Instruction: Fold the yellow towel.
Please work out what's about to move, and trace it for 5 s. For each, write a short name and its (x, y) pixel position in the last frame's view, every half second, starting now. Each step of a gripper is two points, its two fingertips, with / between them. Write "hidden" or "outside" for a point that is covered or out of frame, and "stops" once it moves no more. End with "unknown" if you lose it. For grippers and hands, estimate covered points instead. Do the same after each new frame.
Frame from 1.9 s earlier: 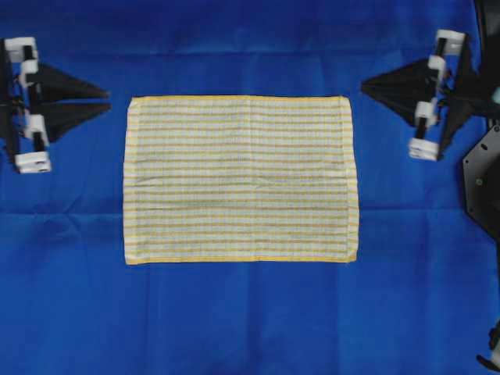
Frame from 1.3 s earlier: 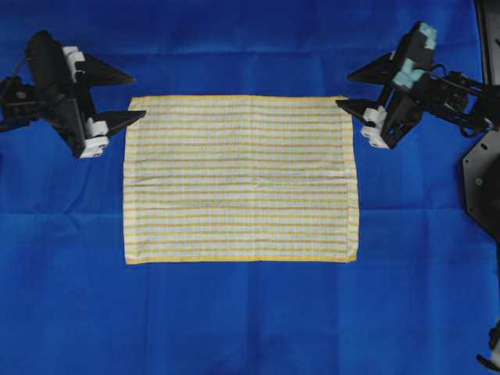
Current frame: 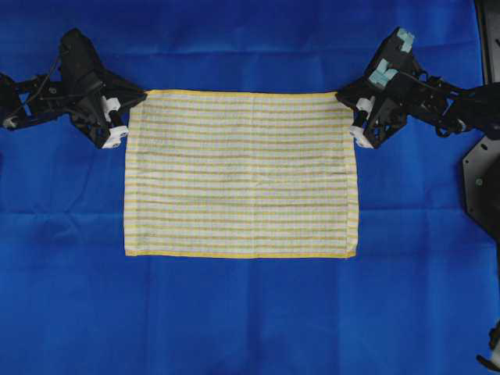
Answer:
yellow striped towel: (241, 174) (241, 172) (241, 180) (240, 202) (240, 214) (240, 214) (240, 214) (240, 214) (240, 214) (240, 214) (240, 206)
robot's left gripper: (138, 96)/(140, 99) (133, 92)/(135, 96) (137, 111)/(138, 116) (133, 180)/(133, 186) (133, 222)/(132, 228) (137, 227)/(136, 233) (139, 204)/(132, 249) (140, 159)/(142, 197) (144, 155)/(148, 190) (144, 173)/(145, 177) (143, 174)/(143, 178)
robot's right gripper: (339, 95)/(344, 90) (344, 88)/(349, 83) (342, 107)/(346, 102) (342, 176)/(344, 169) (349, 224)/(350, 217) (346, 233)/(347, 226) (346, 254)/(349, 212) (341, 189)/(353, 153) (339, 182)/(355, 150) (340, 184)/(345, 172) (339, 179)/(342, 174)

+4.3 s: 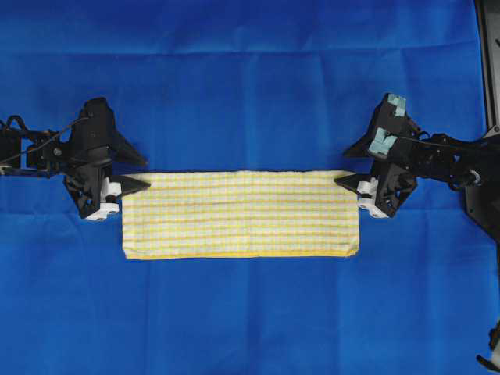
yellow striped towel: (240, 214) (241, 214) (238, 191) (241, 175) (248, 165) (258, 157) (274, 158) (291, 159) (293, 165) (268, 170) (250, 174)
robot's left gripper: (142, 163)/(146, 184) (144, 174)/(144, 178) (140, 167)/(141, 171) (118, 158)/(118, 163) (139, 193)/(138, 198) (200, 247)/(199, 252) (273, 266)/(272, 271) (294, 270)/(293, 276) (300, 272)/(299, 277) (247, 264)/(246, 269) (228, 268)/(227, 273)
robot's right gripper: (337, 181)/(351, 153) (341, 183)/(343, 177) (339, 170)/(341, 165) (353, 167)/(354, 160) (336, 110)/(338, 104) (309, 49)/(313, 44) (284, 31)/(288, 26) (289, 34)/(293, 29) (298, 42)/(302, 37) (243, 45)/(247, 40) (223, 52)/(226, 47)

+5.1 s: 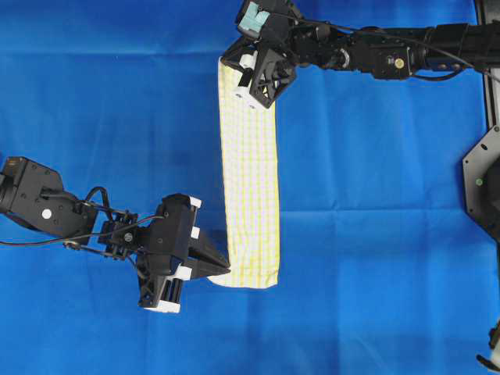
yellow striped towel: (249, 174) (236, 174) (236, 174) (236, 174) (236, 174) (236, 174) (236, 174) (236, 172) (236, 165) (237, 159) (237, 174)
robot's left gripper: (228, 268)/(227, 273) (211, 265)/(207, 287) (163, 239)/(159, 262) (153, 202)/(150, 225) (164, 175)/(163, 199) (181, 79)/(192, 110) (188, 53)/(202, 79) (199, 63)/(206, 75) (204, 64)/(207, 69) (205, 50)/(207, 55) (205, 88)/(207, 93)
robot's right gripper: (224, 54)/(227, 49) (218, 72)/(238, 40) (277, 98)/(294, 64) (309, 144)/(320, 104) (304, 137)/(316, 99) (279, 82)/(300, 50) (264, 69)/(288, 41) (266, 68)/(280, 54) (271, 62)/(275, 58) (275, 51)/(280, 47) (275, 85)/(280, 80)

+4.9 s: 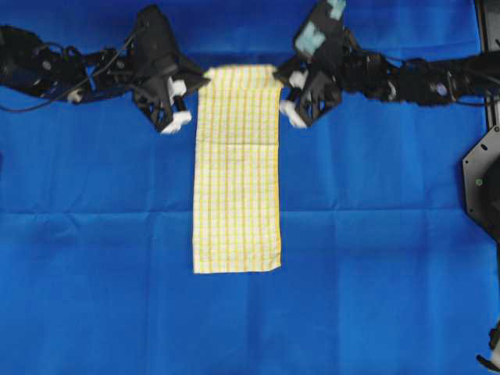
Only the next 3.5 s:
yellow striped towel: (237, 170) (237, 197) (236, 211) (236, 215) stops
robot's left gripper: (206, 77)/(208, 82) (202, 164)/(202, 169) (199, 235)/(198, 241) (198, 243)/(197, 249) (198, 248)/(197, 254) (185, 237)/(180, 262) (136, 214)/(130, 242) (88, 183)/(81, 209)
robot's right gripper: (276, 74)/(280, 69) (278, 156)/(281, 150) (274, 218)/(277, 212) (271, 231)/(273, 224) (269, 243)/(271, 236) (276, 262)/(283, 219) (346, 224)/(345, 177) (397, 208)/(391, 160)

